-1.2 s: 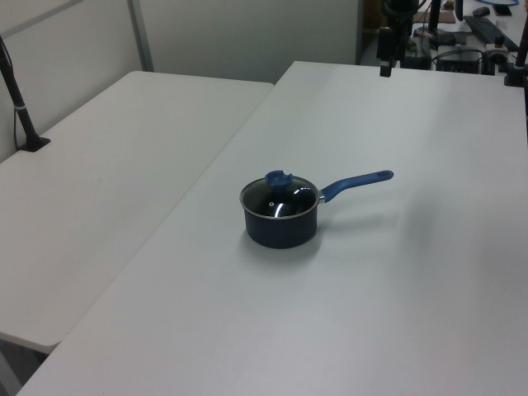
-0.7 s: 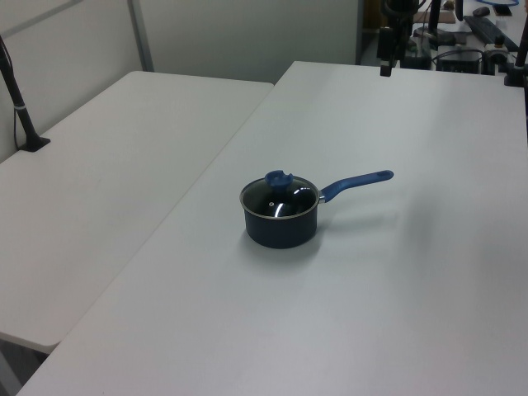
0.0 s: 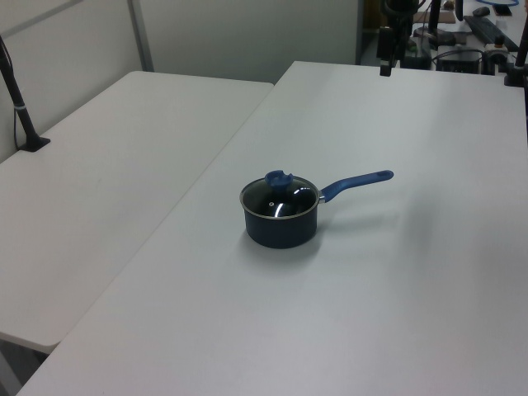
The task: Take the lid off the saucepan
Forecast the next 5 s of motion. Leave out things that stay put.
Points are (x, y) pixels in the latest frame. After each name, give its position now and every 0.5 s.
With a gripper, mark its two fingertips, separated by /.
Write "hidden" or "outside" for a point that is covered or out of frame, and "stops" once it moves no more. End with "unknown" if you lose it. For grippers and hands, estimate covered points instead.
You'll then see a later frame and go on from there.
glass lid with blue knob: (280, 196) (280, 196) (280, 196) (280, 196) (280, 196) (280, 196) (277, 193) (277, 165) (307, 140) (329, 151) (332, 168)
gripper: (398, 61)/(385, 76) (372, 66)/(360, 80) (328, 107)/(313, 121) (306, 149)/(281, 166) (296, 166)/(270, 182) (291, 179)/(269, 193) (287, 180)/(270, 191) (283, 151)/(265, 160) (318, 118)/(303, 126) (339, 141)/(325, 150) (340, 158)/(326, 167)

